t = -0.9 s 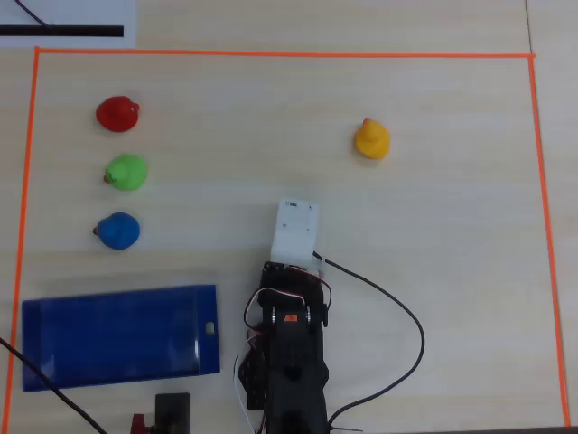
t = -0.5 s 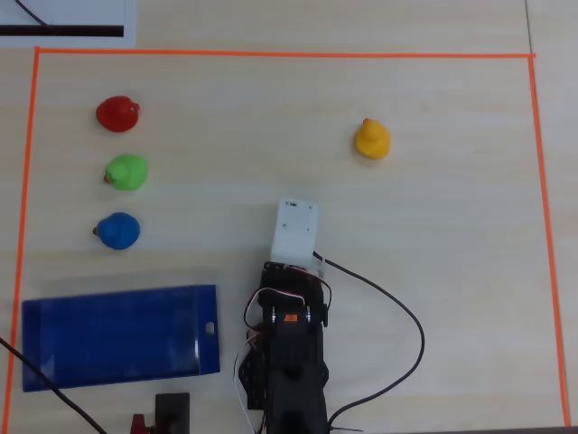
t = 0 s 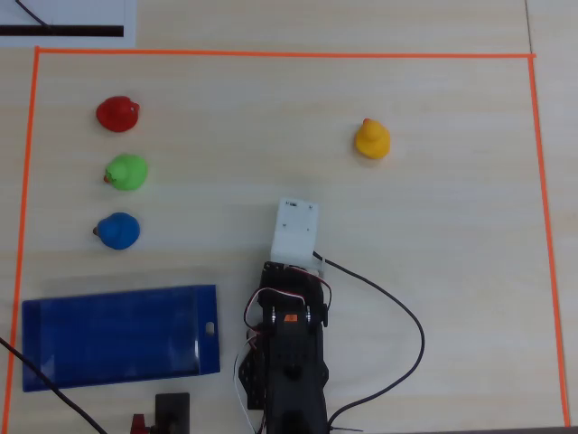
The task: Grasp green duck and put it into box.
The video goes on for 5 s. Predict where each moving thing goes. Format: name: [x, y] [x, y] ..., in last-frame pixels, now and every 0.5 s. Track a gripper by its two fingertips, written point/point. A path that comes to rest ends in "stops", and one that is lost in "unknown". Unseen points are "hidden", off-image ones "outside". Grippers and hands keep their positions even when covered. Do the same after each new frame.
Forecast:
gripper: [288, 268]/[287, 268] [288, 268]/[287, 268] [288, 268]/[288, 268] [297, 247]/[264, 236] [231, 197]/[189, 182] [181, 183]/[139, 170] [134, 186]/[91, 174] [125, 188]/[82, 179] [131, 180]/[90, 172] [137, 177]/[96, 171] [144, 171]/[119, 166]

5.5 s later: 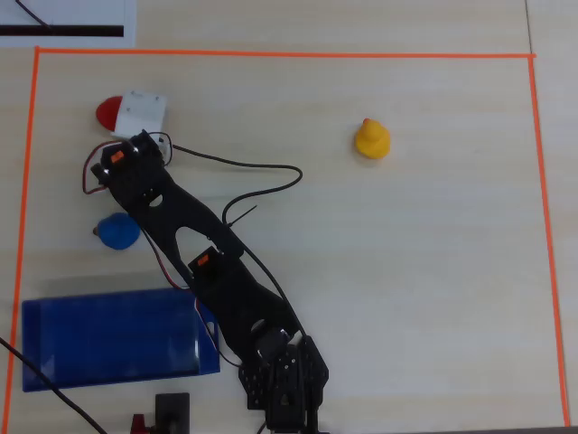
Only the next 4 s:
gripper: [144, 176]/[136, 174] [143, 184]/[134, 182] [112, 272]/[102, 273] [134, 302]/[125, 304] [155, 319]/[144, 323] [155, 272]/[135, 275] [255, 148]/[255, 148] [305, 181]/[305, 181] [291, 244]/[291, 244]

